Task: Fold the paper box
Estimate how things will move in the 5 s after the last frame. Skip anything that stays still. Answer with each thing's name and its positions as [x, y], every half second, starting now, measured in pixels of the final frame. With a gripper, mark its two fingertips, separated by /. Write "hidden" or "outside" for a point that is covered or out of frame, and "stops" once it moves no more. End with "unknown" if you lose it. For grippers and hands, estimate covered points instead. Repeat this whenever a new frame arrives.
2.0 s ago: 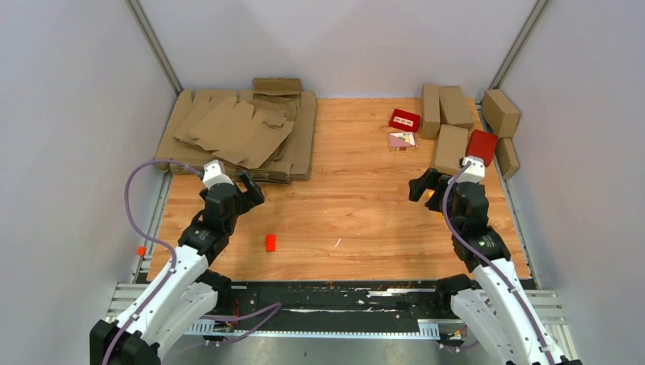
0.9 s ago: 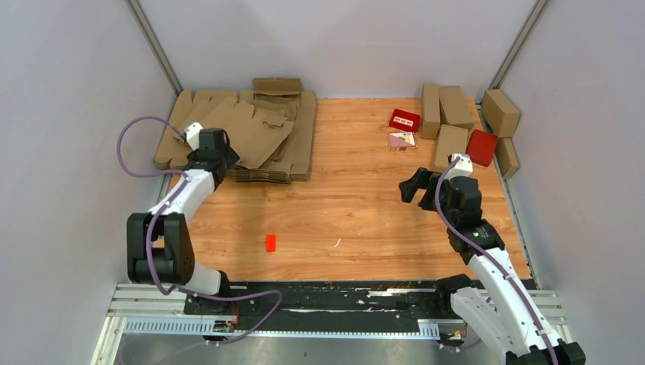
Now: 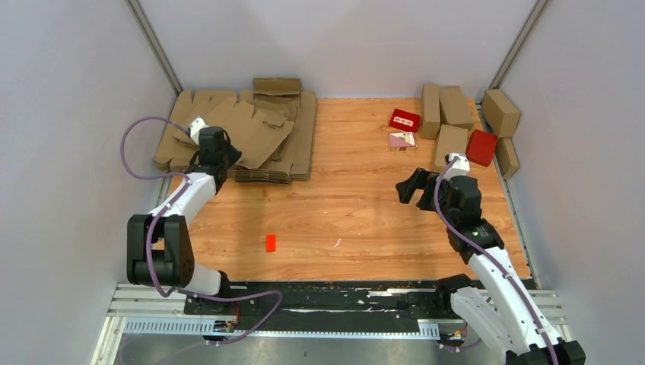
brown cardboard box blank: [240, 131] [240, 131] [273, 145] [312, 161] [355, 201] [371, 217] [371, 217] [371, 217] [354, 210] [337, 203] [327, 201]
robot's left gripper: [231, 153]/[235, 150] [231, 165]/[241, 157] [232, 149]/[232, 149] [285, 180]/[285, 180] [310, 209]/[334, 204] [316, 183]/[339, 189] [324, 189]/[342, 194] [337, 191]/[337, 191] [316, 197]/[316, 197] [297, 201]/[297, 201] [285, 200]/[285, 200]
robot's right gripper: [398, 185]/[424, 189] [397, 181]/[423, 185] [394, 177]/[420, 180] [378, 191]/[398, 198] [379, 207]/[398, 222] [398, 216]/[422, 231] [401, 234]/[421, 251] [398, 238]/[412, 250] [386, 218]/[410, 232] [378, 227]/[398, 240] [370, 223]/[386, 236]

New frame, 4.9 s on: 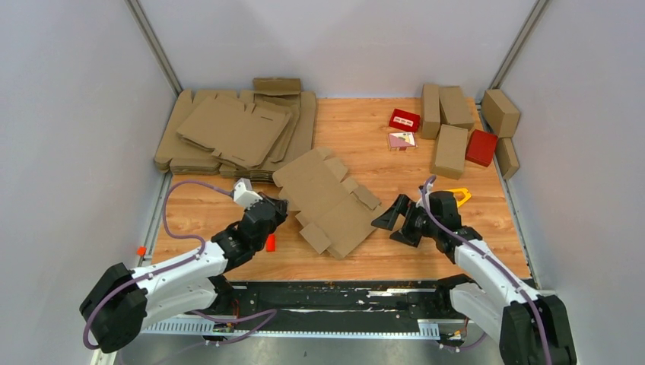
brown cardboard box blank: [328, 202] [325, 199] [324, 200] [326, 206] [329, 212] [332, 214] [335, 213] [337, 213] [337, 214] [339, 215] [337, 210]
robot's left gripper: [285, 200]/[285, 200] [284, 200]/[284, 200] [285, 203]/[285, 203] [270, 208]/[293, 200] [264, 199]/[288, 196] [274, 203]/[296, 203] [289, 201]/[295, 202] [288, 198]/[295, 200] [279, 202]/[300, 205] [298, 207]/[308, 208] [304, 194]/[304, 194]
robot's right gripper: [372, 222]/[389, 235] [351, 227]/[366, 242] [349, 220]/[355, 230] [357, 214]/[358, 214] [369, 213]/[370, 214] [373, 216]/[374, 216] [373, 214]/[374, 214] [373, 211]/[375, 211] [373, 208]/[375, 207] [374, 210]/[376, 210] [370, 211]/[385, 209]

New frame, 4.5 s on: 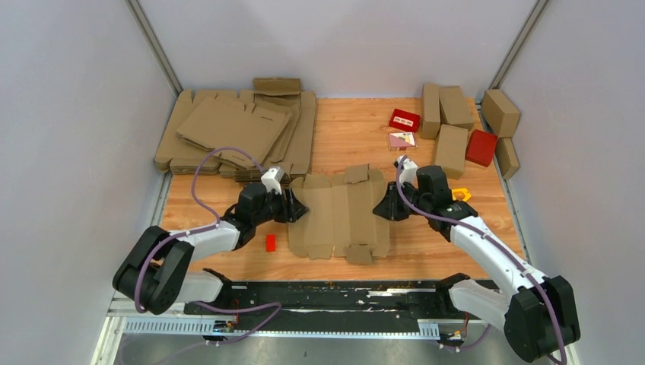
brown cardboard box blank: [340, 215] [337, 210] [334, 205] [331, 201] [331, 198] [330, 197] [327, 195] [327, 195] [330, 198] stops
robot's left gripper: [298, 208]/[308, 209] [304, 195]/[304, 195] [299, 197]/[299, 197] [298, 197]/[298, 197] [295, 196]/[295, 196] [296, 196]/[296, 196] [296, 197]/[296, 197] [295, 196]/[295, 196] [294, 195]/[294, 195] [294, 197]/[294, 197] [309, 202]/[309, 202]
robot's right gripper: [374, 210]/[376, 210] [371, 211]/[384, 209] [370, 216]/[394, 214] [366, 216]/[391, 212] [374, 207]/[387, 204] [365, 205]/[366, 205] [358, 211]/[359, 211] [344, 217]/[345, 217] [338, 236]/[340, 235] stops

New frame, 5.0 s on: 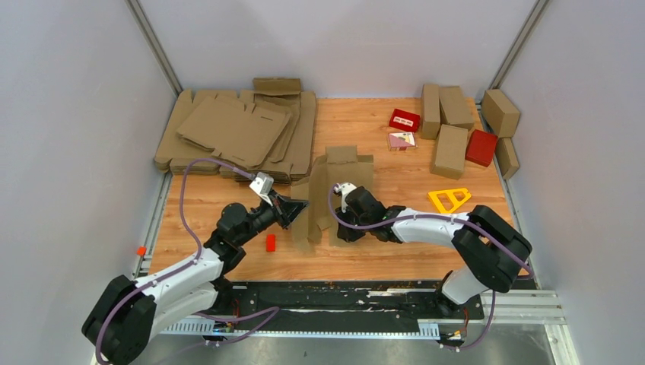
robot's right gripper: [339, 234]/[340, 233] [341, 230]/[344, 229] [346, 235]/[353, 231] [357, 226]/[380, 218] [372, 200]/[399, 199] [358, 199]/[382, 196] [347, 209]/[366, 202] [344, 222]/[367, 213] [341, 225]/[361, 214] [346, 213]/[362, 208] [351, 210]/[371, 209]

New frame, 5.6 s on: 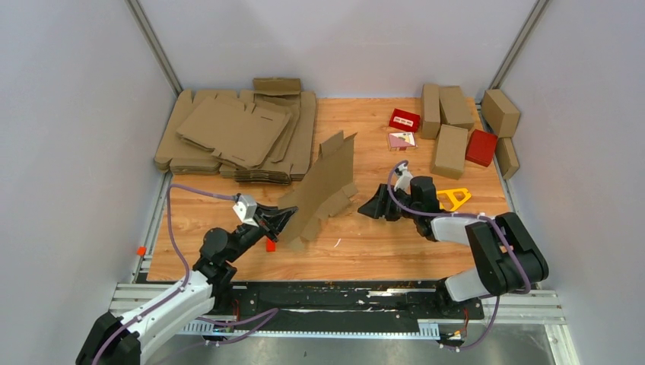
brown cardboard box blank: [319, 194] [321, 198] [322, 194] [323, 190] [326, 190] [330, 197] [333, 198] [332, 195] [332, 200] [333, 207] [336, 214]
robot's left gripper: [297, 207]/[297, 207] [302, 214]/[302, 214] [302, 211]/[302, 211] [299, 207]/[299, 207] [301, 210]/[301, 210] [306, 215]/[306, 215] [301, 211]/[301, 211] [306, 205]/[306, 205] [307, 206]/[307, 206] [308, 215]/[308, 215] [312, 220]/[312, 220]
robot's right gripper: [359, 208]/[371, 209] [357, 176]/[376, 178] [350, 183]/[365, 185] [352, 185]/[363, 184] [361, 184]/[377, 181] [360, 187]/[376, 181] [369, 185]/[374, 181] [363, 195]/[365, 195] [361, 205]/[362, 205] [360, 209]/[366, 208] [351, 219]/[366, 216]

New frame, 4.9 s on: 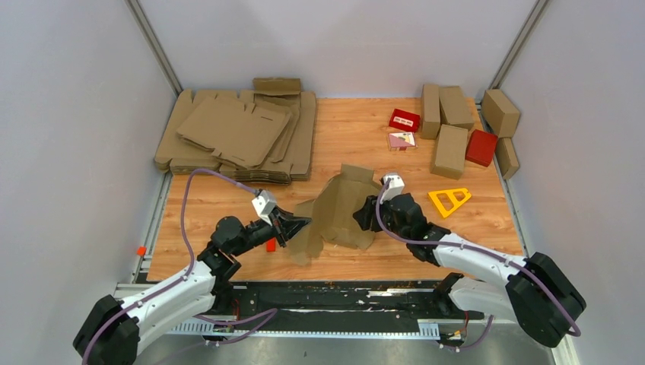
robot's left gripper: [311, 219]/[311, 219] [312, 222]/[312, 222] [313, 223]/[313, 223] [315, 224]/[315, 224] [317, 227]/[317, 227] [317, 226]/[317, 226] [318, 228]/[318, 228] stops
robot's right gripper: [354, 214]/[365, 212] [350, 232]/[368, 227] [360, 234]/[377, 231] [353, 244]/[371, 241] [343, 239]/[363, 236] [334, 249]/[361, 240] [329, 250]/[356, 239] [338, 250]/[361, 240] [335, 257]/[359, 242] [341, 247]/[359, 240] [344, 241]/[360, 237]

